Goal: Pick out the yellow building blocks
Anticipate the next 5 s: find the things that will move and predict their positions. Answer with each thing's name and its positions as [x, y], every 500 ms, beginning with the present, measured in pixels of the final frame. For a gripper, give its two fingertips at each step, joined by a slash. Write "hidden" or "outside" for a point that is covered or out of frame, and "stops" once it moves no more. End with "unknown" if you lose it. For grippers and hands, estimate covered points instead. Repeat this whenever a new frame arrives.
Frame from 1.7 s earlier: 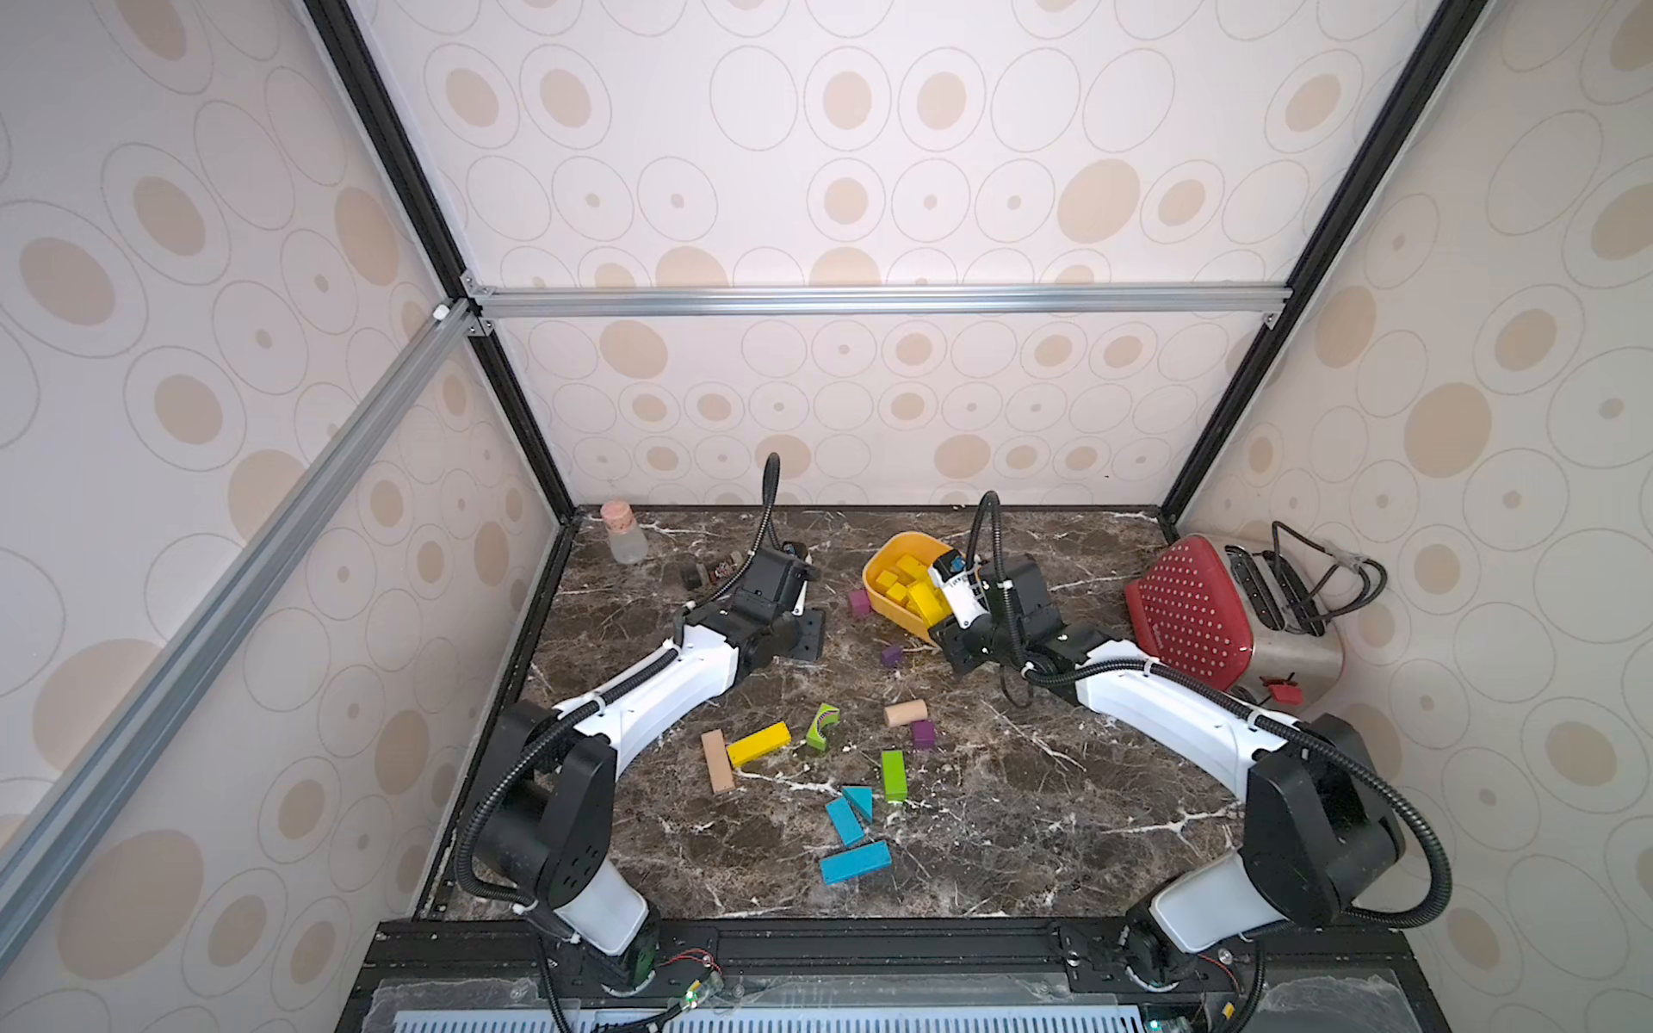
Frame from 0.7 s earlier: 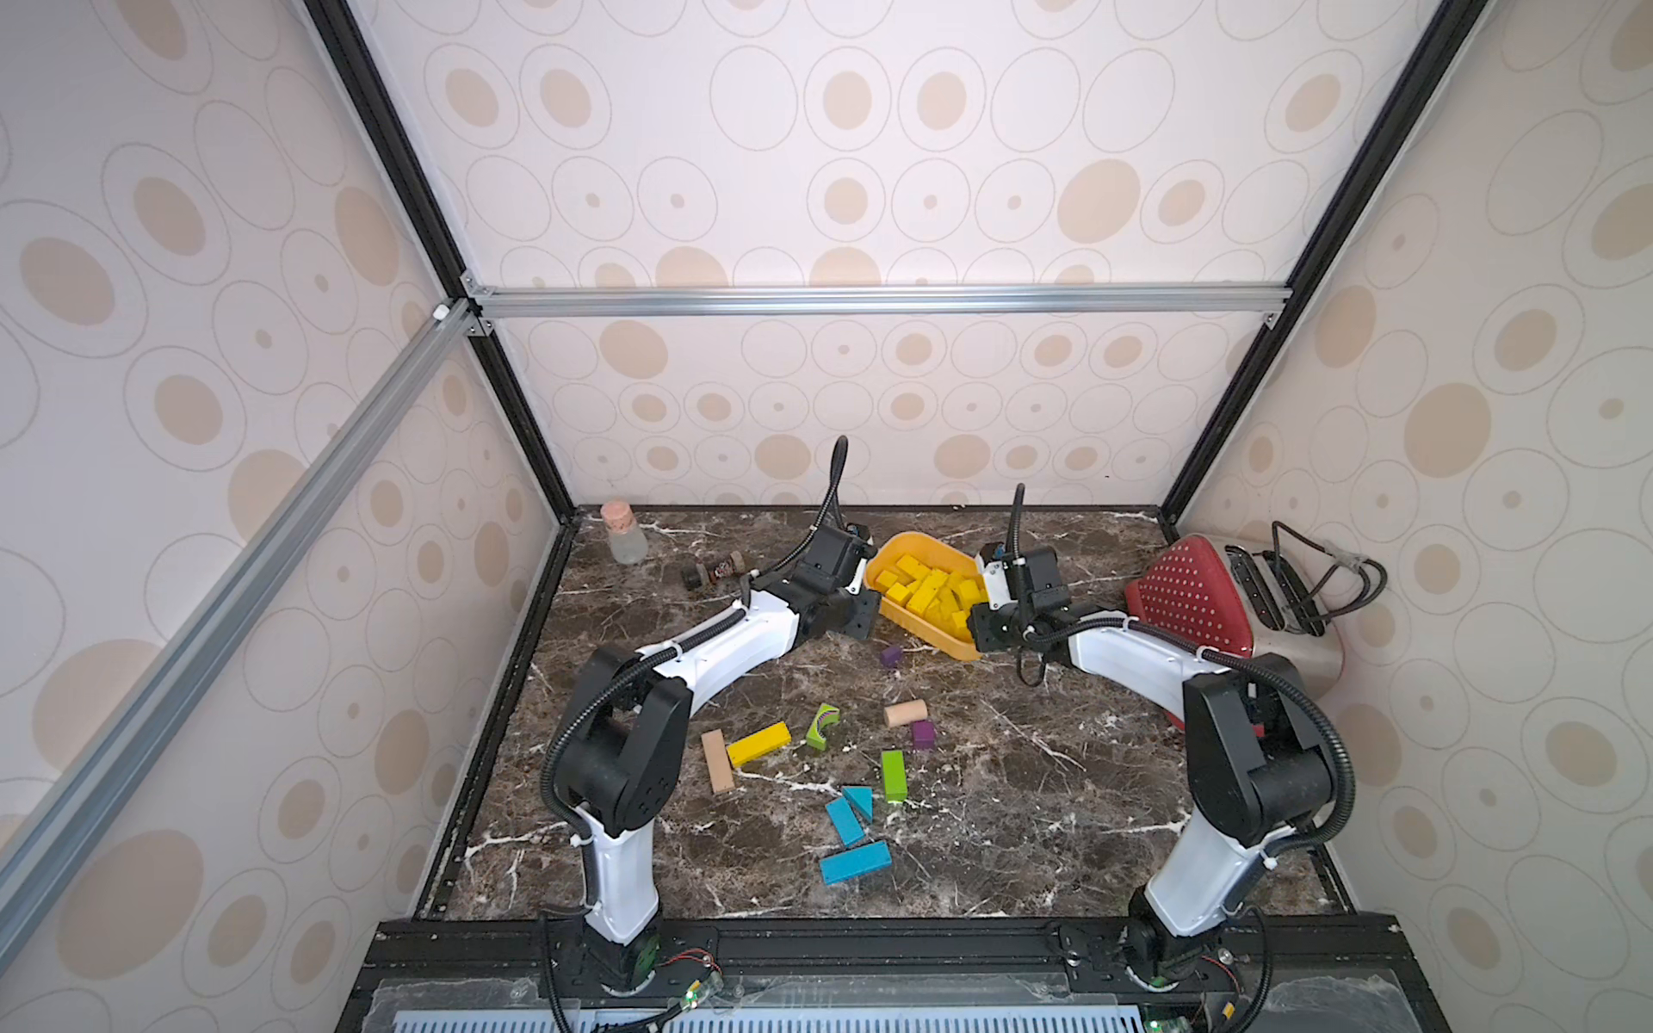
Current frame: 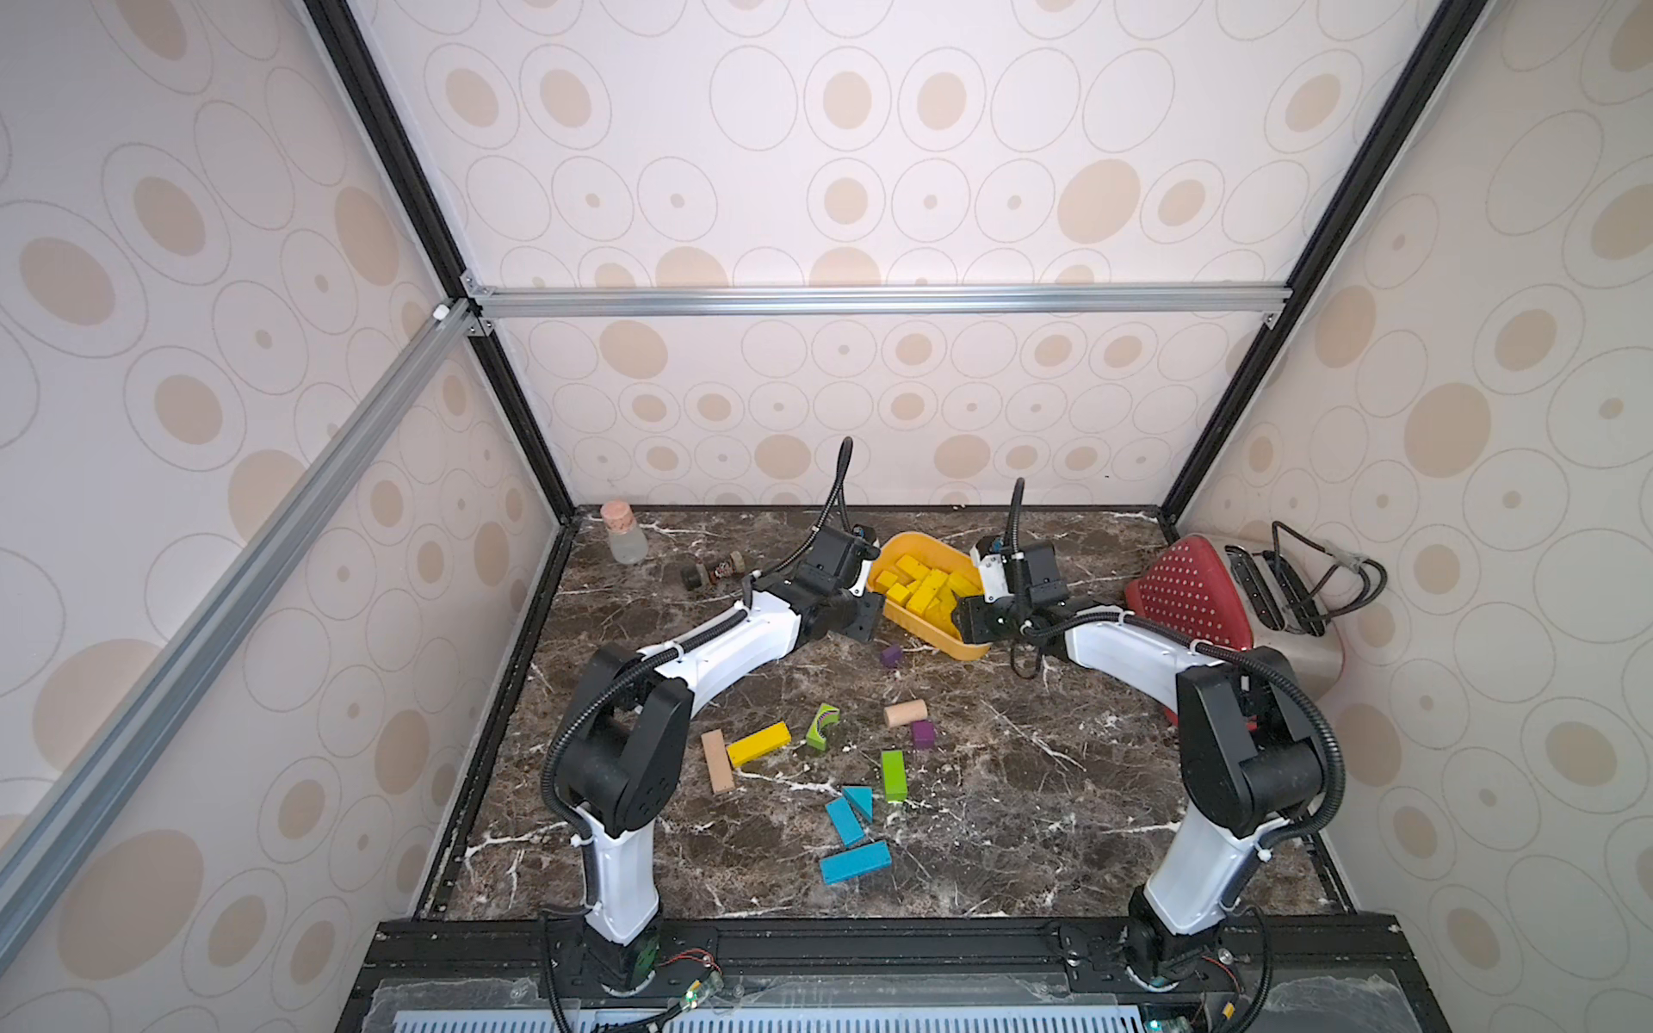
left gripper: [845, 622]/[873, 630] [825, 634]/[855, 642] [798, 661]/[829, 668] [762, 714]/[793, 722] [751, 738]/[783, 747] stops
right gripper: [968, 638]/[963, 612] [951, 648]/[946, 622] [925, 670]/[918, 644] [886, 709]/[873, 683] [864, 729]/[849, 703] [858, 755]/[841, 729] [862, 780]/[842, 754] [860, 780]/[839, 754] [860, 780]/[839, 754] [862, 778]/[843, 752] [871, 777]/[853, 752]

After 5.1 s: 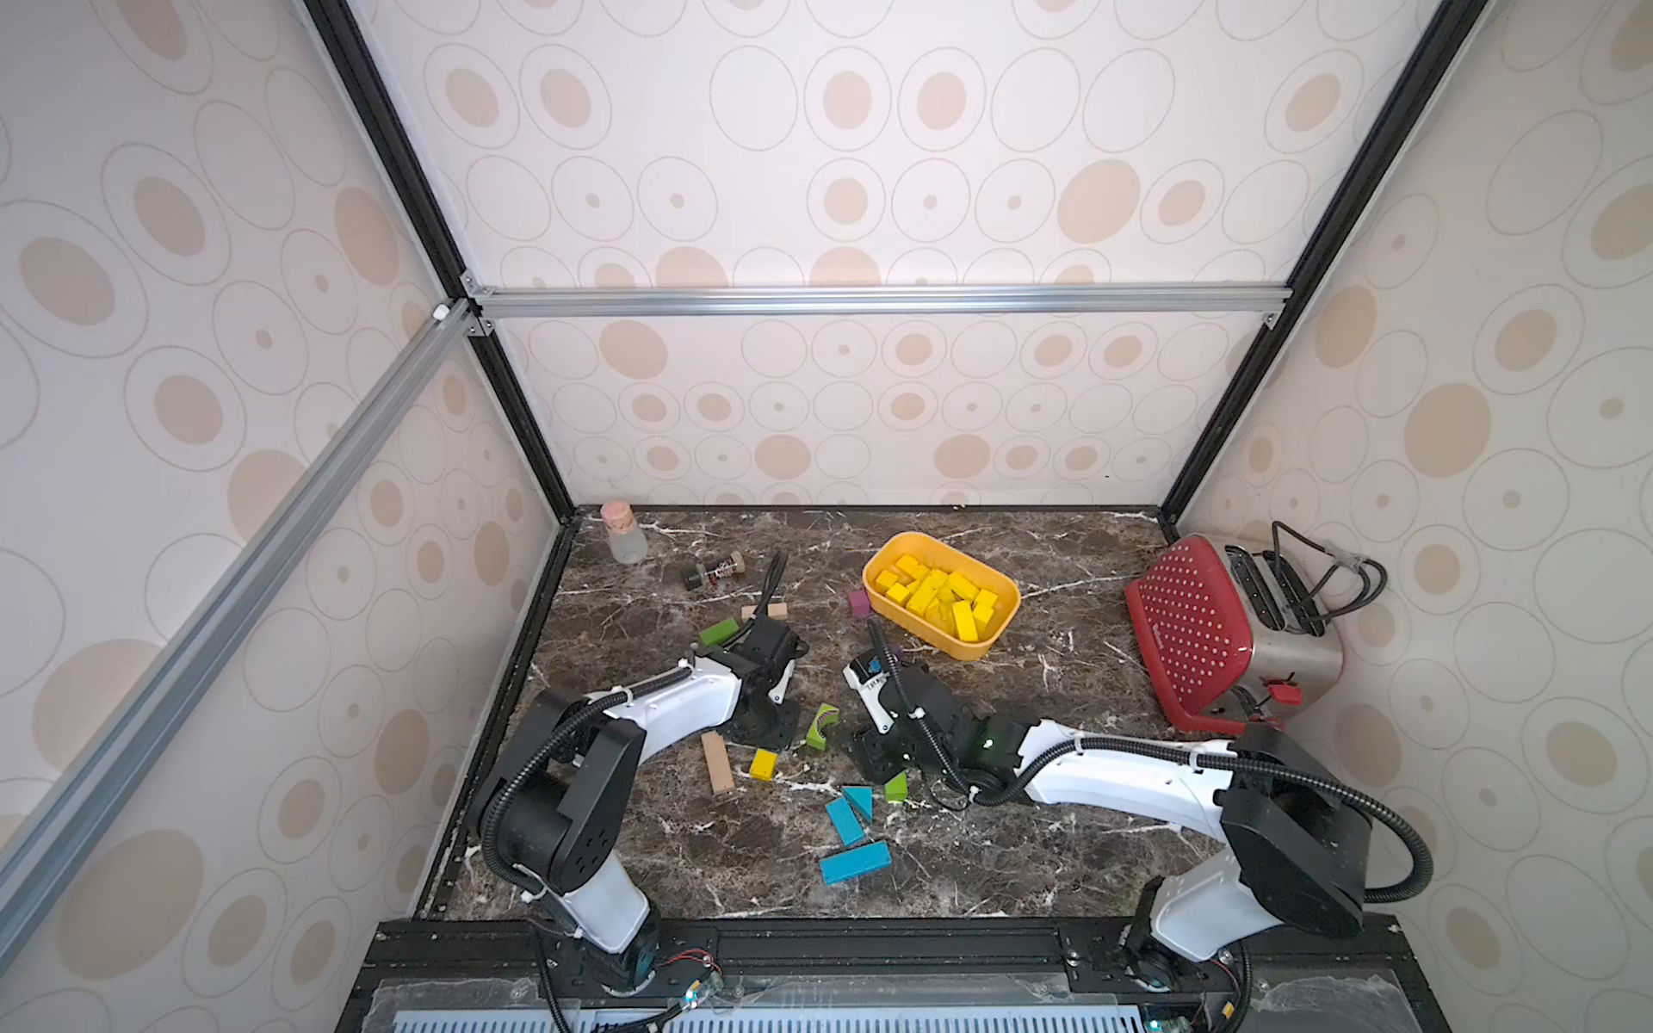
long yellow block: [770, 752] [795, 690] [821, 629] [889, 582] [906, 572] stops
left gripper: [759, 739]/[785, 746] [785, 679]/[811, 685] [811, 619]/[837, 624] [879, 572]/[905, 577] [894, 564]/[926, 571] [869, 563]/[899, 571] [791, 606]/[821, 612] [669, 667]/[700, 670] [623, 683]/[654, 685] stops
right gripper: [873, 777]/[855, 752] [901, 748]/[888, 721] [929, 719]/[921, 690] [967, 704]/[961, 676] [971, 707]/[966, 678] [964, 691]/[957, 663] [970, 672]/[964, 644] [1049, 681]/[1048, 653] [1060, 703]/[1060, 675] stops

